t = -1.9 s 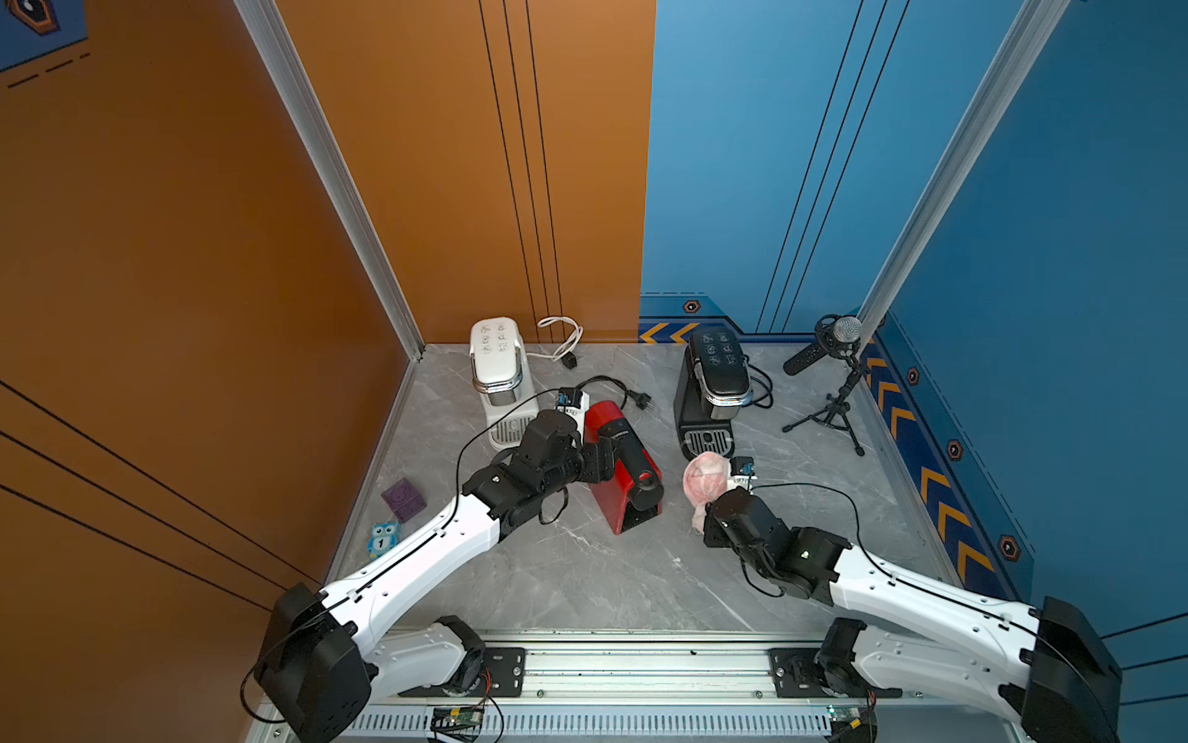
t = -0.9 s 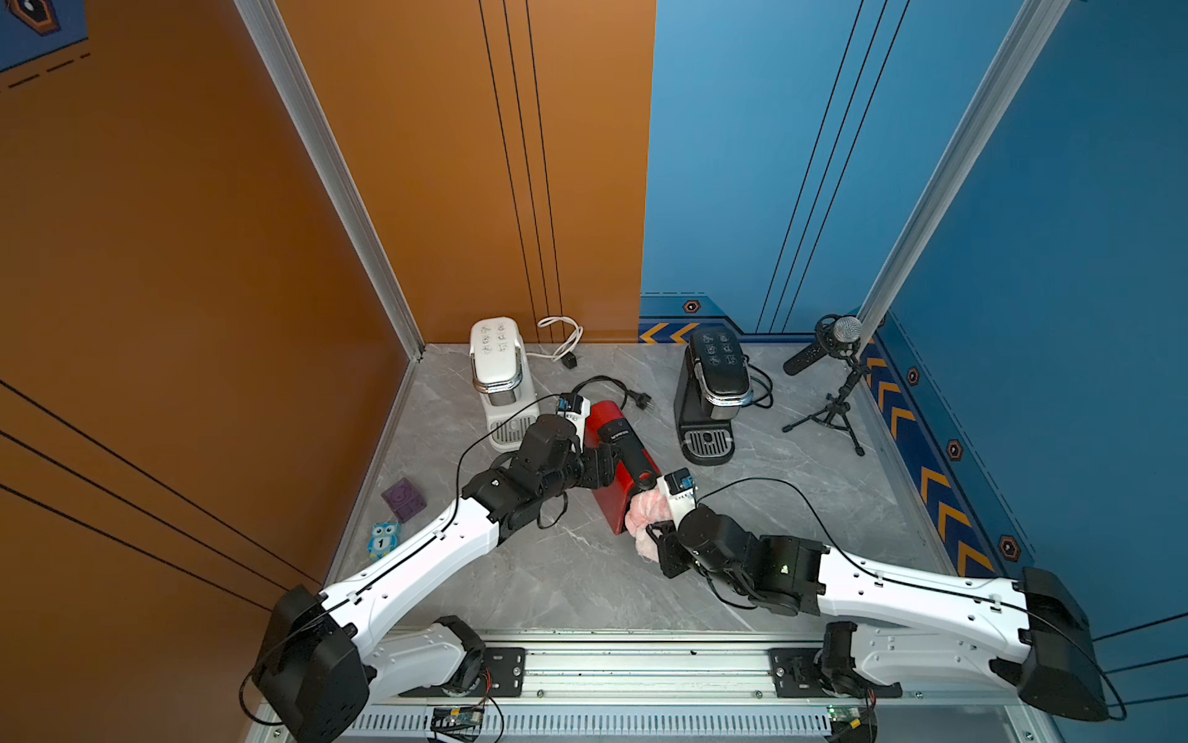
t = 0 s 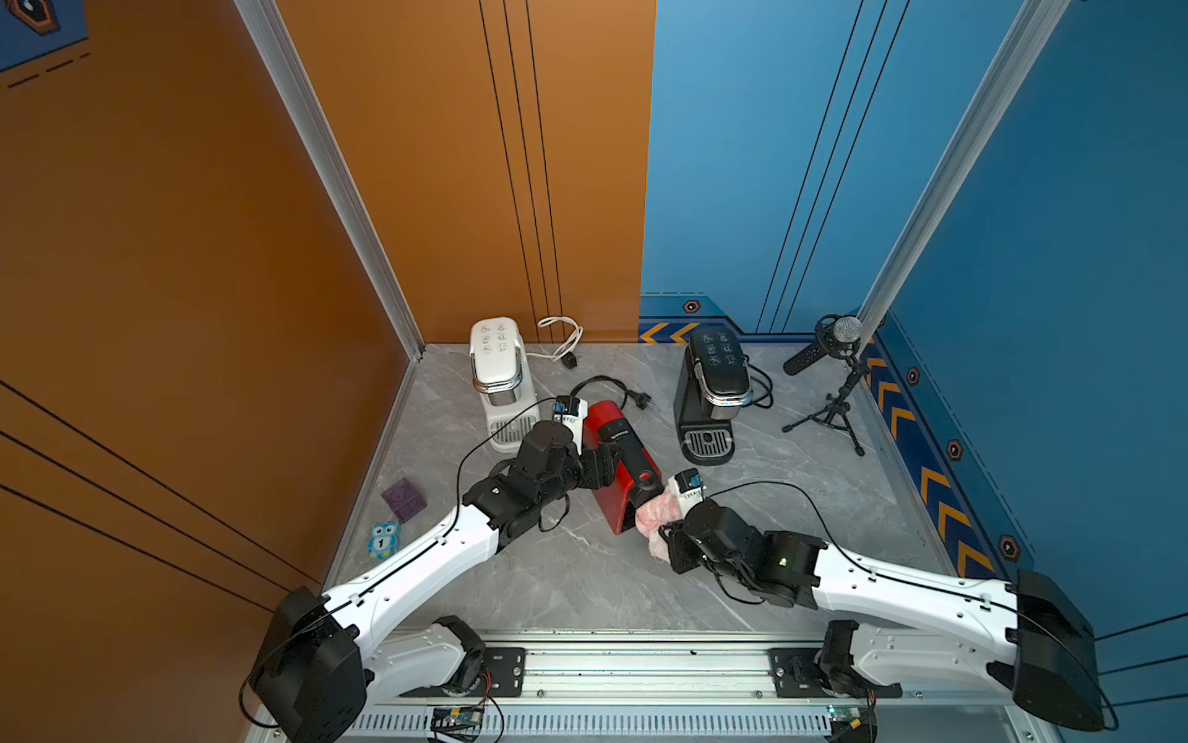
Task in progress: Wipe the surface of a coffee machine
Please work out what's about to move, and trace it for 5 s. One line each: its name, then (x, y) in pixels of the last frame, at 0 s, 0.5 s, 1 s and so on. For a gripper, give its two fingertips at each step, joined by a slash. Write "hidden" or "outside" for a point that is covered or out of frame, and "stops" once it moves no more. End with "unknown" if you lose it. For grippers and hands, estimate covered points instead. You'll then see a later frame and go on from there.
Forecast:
pink cloth: (659, 518) (655, 520) (651, 523) (647, 527) (648, 524) (642, 525) (639, 525) (637, 524) (635, 518) stops
robot's right gripper: (661, 529)/(666, 527) (653, 527)/(658, 525) (659, 520)/(664, 518) (644, 533)/(649, 532) (643, 527)/(648, 526) (633, 520)/(637, 520) (629, 507)/(632, 508) (626, 513)/(629, 513) (625, 504)/(628, 505) stops

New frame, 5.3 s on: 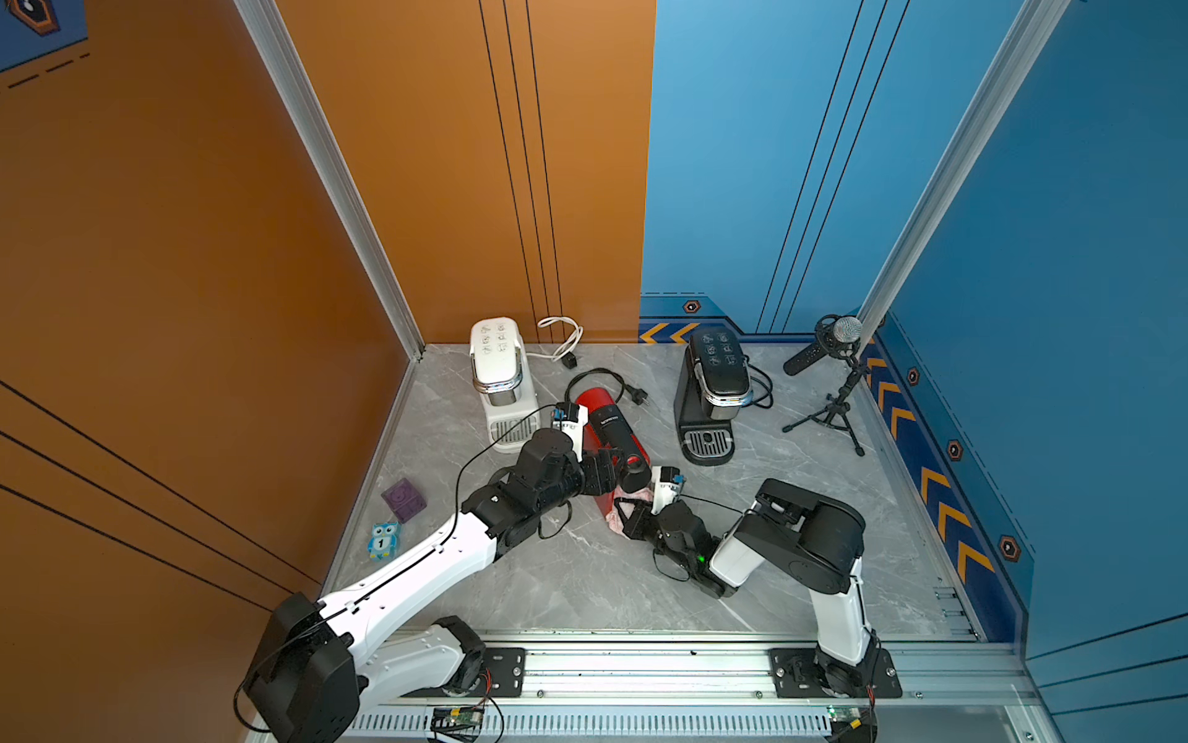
pink cloth: (627, 511) (626, 506) (627, 508) (627, 510) (627, 508) (627, 509) (626, 511) (634, 509) (669, 500) (694, 517) (718, 535)
robot's left gripper: (595, 455)/(624, 456) (594, 456)/(624, 457) (594, 457)/(624, 458) (580, 462)/(612, 464) (580, 473)/(611, 474) (579, 482)/(609, 483) (579, 482)/(609, 483) (555, 490)/(586, 487) (543, 496)/(544, 496) (566, 471)/(567, 471) (581, 447)/(582, 447)
robot's right gripper: (616, 499)/(620, 500) (617, 491)/(620, 492) (617, 502)/(620, 503) (620, 504)/(623, 504) (616, 496)/(619, 497) (611, 499)/(615, 499) (611, 496)/(615, 496) (620, 510)/(624, 510) (681, 493)/(686, 493) (714, 500)/(720, 500) (712, 549)/(721, 551)

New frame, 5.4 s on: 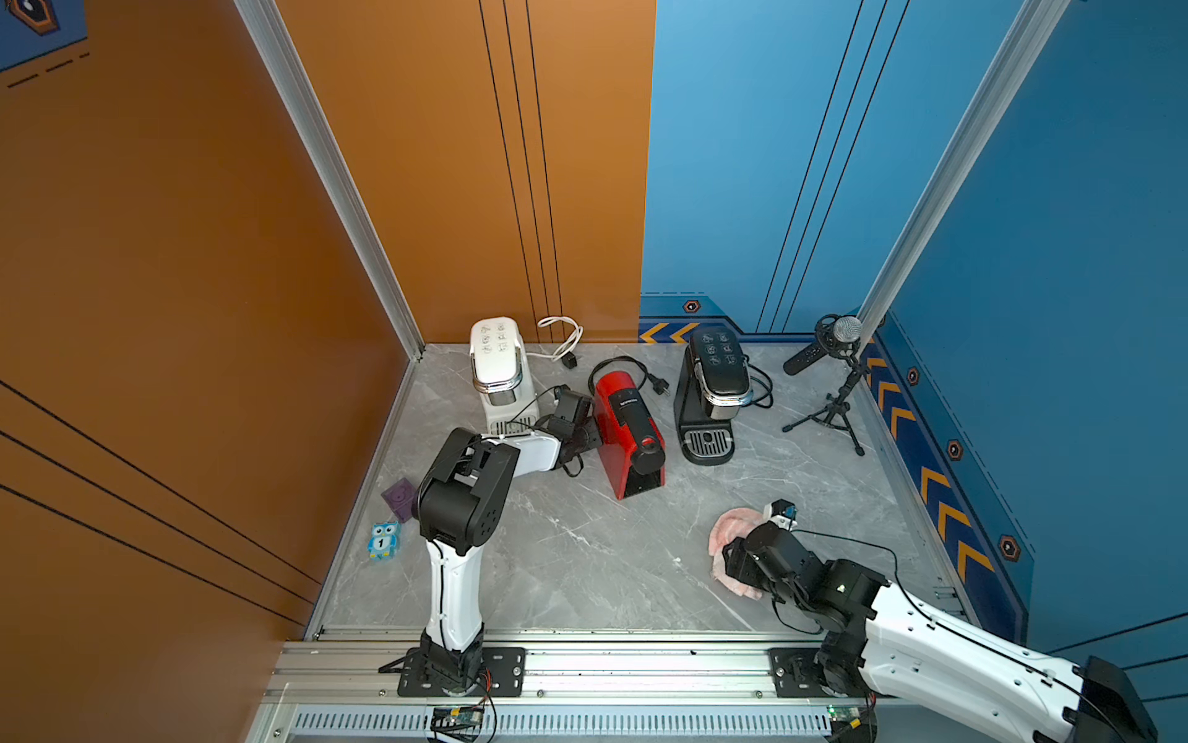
robot's left gripper: (590, 433)/(590, 433) (593, 429)/(593, 429) (599, 418)/(600, 418) (568, 389)/(582, 386) (475, 378)/(519, 360) (466, 341)/(507, 328) (468, 321)/(505, 309) (485, 309)/(517, 302) (483, 311)/(512, 309) (481, 317)/(511, 316) (486, 321)/(515, 321)
robot's right gripper: (724, 551)/(757, 563) (747, 540)/(789, 557) (740, 518)/(785, 527) (697, 463)/(744, 460) (595, 404)/(637, 397) (551, 405)/(587, 396) (567, 430)/(599, 420) (566, 434)/(594, 426) stops

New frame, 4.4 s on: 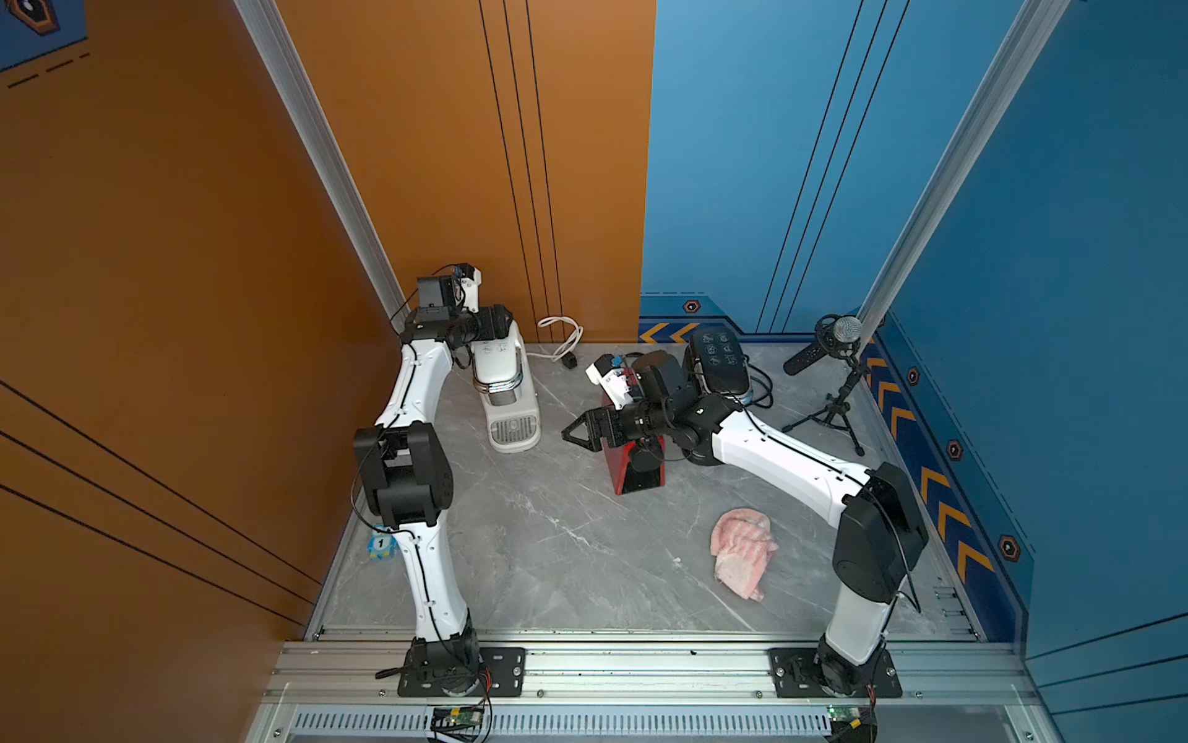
white coffee machine: (505, 385) (508, 387) (522, 402) (546, 424) (553, 432) (550, 435) (542, 445) (543, 456) (544, 463) (540, 465) (529, 471)
robot's left gripper: (480, 317)/(512, 315) (483, 319)/(513, 319) (498, 333)/(527, 334) (519, 358)/(549, 361) (516, 369)/(549, 372) (520, 365)/(552, 368) (519, 367)/(549, 369) (513, 385)/(541, 387) (508, 399)/(541, 400) (492, 414)/(531, 406) (482, 423)/(524, 412)
robot's right gripper: (565, 434)/(591, 426) (564, 435)/(590, 427) (565, 433)/(591, 426) (571, 430)/(598, 422) (561, 420)/(590, 414) (546, 427)/(574, 428) (527, 445)/(558, 446) (573, 396)/(606, 397) (541, 453)/(574, 449) (532, 471)/(566, 466) (505, 492)/(540, 484)

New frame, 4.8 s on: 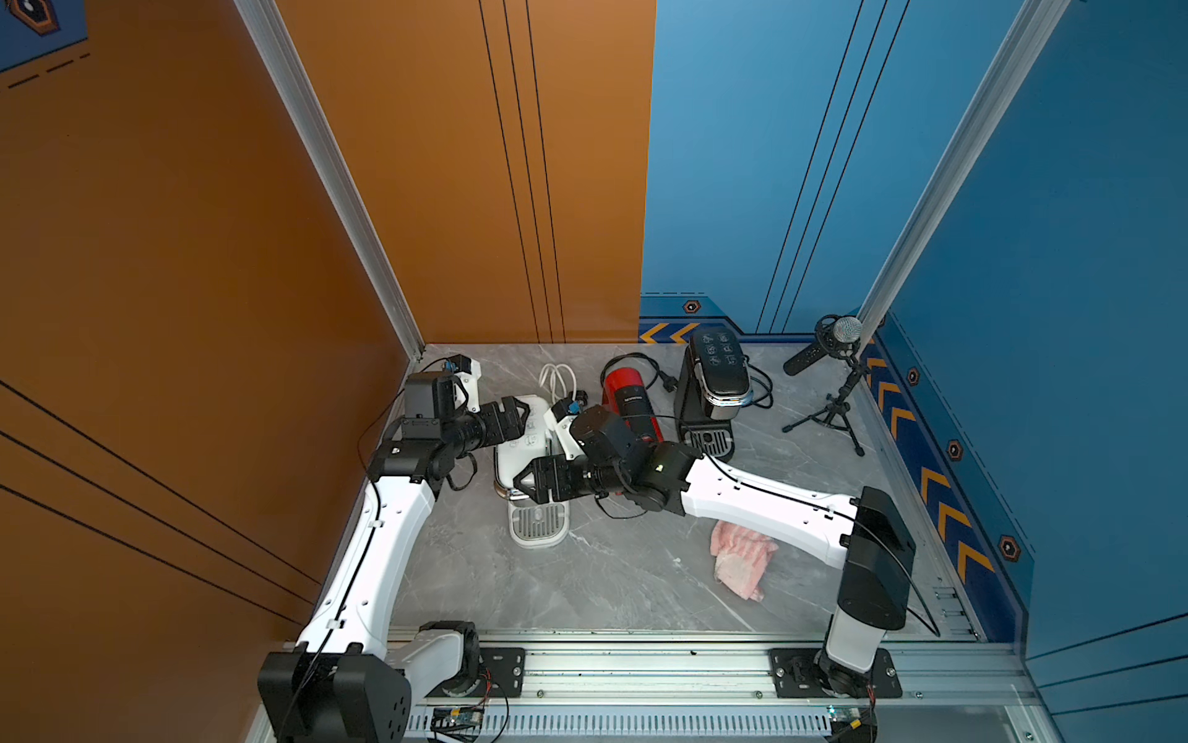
pink cloth: (742, 552) (742, 552) (742, 552) (742, 553) (748, 552) (744, 501) (613, 463) (551, 455) (511, 452) (506, 425) (509, 405)
robot's left gripper: (487, 418)/(528, 408) (474, 443)/(517, 429) (472, 453)/(514, 438) (488, 469)/(529, 457) (496, 473)/(536, 462) (486, 471)/(529, 457) (471, 477)/(516, 459) (449, 482)/(493, 457) (446, 484)/(487, 456) (447, 487)/(487, 459) (451, 494)/(491, 466)
robot's right gripper: (515, 482)/(549, 476) (543, 492)/(580, 484) (670, 475)/(715, 476) (728, 537)/(775, 545) (744, 554)/(758, 556) (746, 514)/(753, 515) (623, 454)/(631, 451) (552, 480)/(559, 476) (506, 465)/(513, 460) (509, 406)/(516, 402) (507, 464)/(513, 460)

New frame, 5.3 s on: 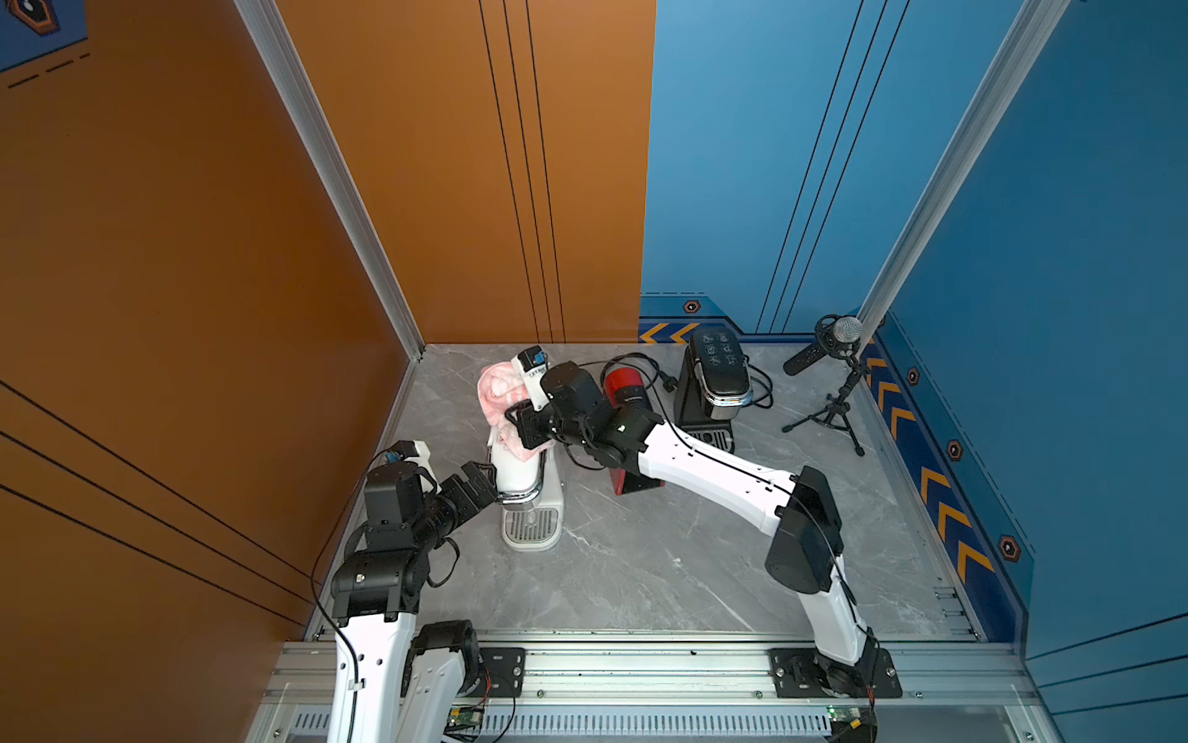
pink cloth: (509, 403) (504, 423) (519, 422) (561, 403) (574, 437) (581, 477) (580, 478) (580, 479) (575, 463) (570, 438) (575, 451)
robot's left gripper: (454, 496)/(494, 468) (459, 486)/(497, 458) (461, 488)/(500, 461) (474, 476)/(511, 453) stops
robot's right gripper: (508, 412)/(515, 410) (508, 423)/(514, 420) (516, 408)/(522, 406) (563, 414)/(569, 412) (566, 444)/(573, 443) (569, 490)/(575, 489) (561, 461)/(568, 460) (561, 456)/(567, 455) (567, 487)/(573, 486) (553, 428)/(559, 427) (566, 484)/(572, 483)

